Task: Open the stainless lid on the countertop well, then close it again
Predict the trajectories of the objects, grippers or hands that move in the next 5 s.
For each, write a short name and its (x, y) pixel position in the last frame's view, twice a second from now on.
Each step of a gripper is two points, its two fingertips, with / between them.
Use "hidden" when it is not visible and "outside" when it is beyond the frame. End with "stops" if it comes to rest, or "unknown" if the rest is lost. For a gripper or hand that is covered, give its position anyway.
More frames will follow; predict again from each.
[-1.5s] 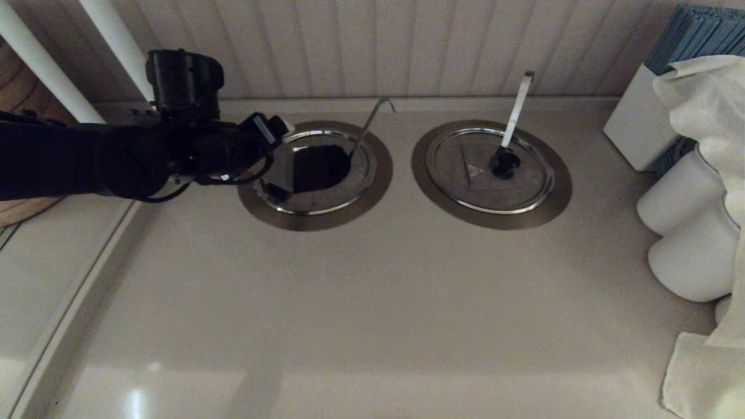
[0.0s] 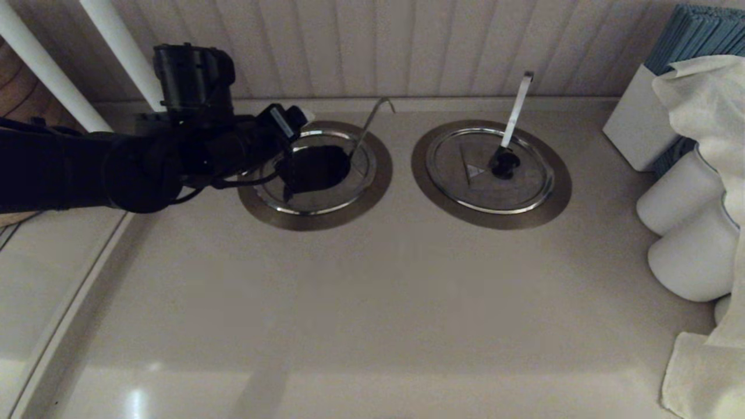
hinged stainless lid with black knob: (281, 159) (289, 157) (304, 160) (321, 168) stops
robot's left gripper: (269, 149)/(314, 116) (279, 150)/(325, 117) (291, 156)/(338, 123) (294, 157)/(341, 125) (301, 171)/(349, 144) (322, 141)/(373, 129) (327, 146)/(377, 140) (340, 158)/(387, 158) (340, 154)/(386, 155) (326, 150)/(372, 150) (323, 150)/(368, 150)

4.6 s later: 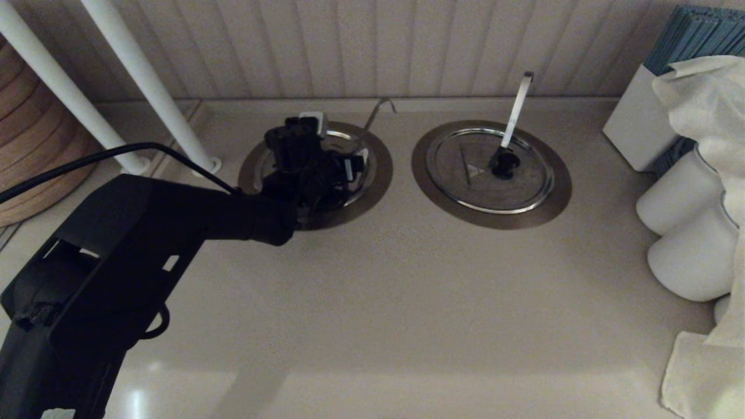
steel ladle with hooked handle: (364, 132) (364, 131) (359, 126) (354, 123) stops
robot's left gripper: (325, 153)/(371, 153) (322, 149)/(368, 148) (318, 130)/(365, 127) (318, 132)/(365, 129) (304, 129)/(350, 125) (304, 133)/(350, 130) (311, 138)/(357, 138) (286, 115)/(335, 115) (242, 85)/(272, 84) (147, 97)/(150, 97) outside

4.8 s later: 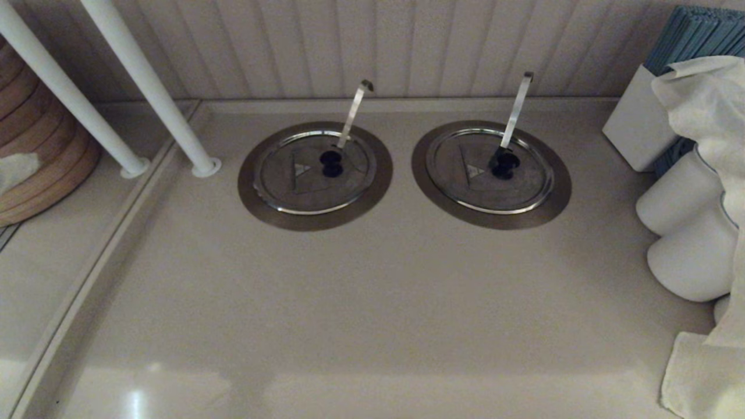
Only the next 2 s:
robot's left gripper: (30, 157)/(32, 157) outside outside outside outside

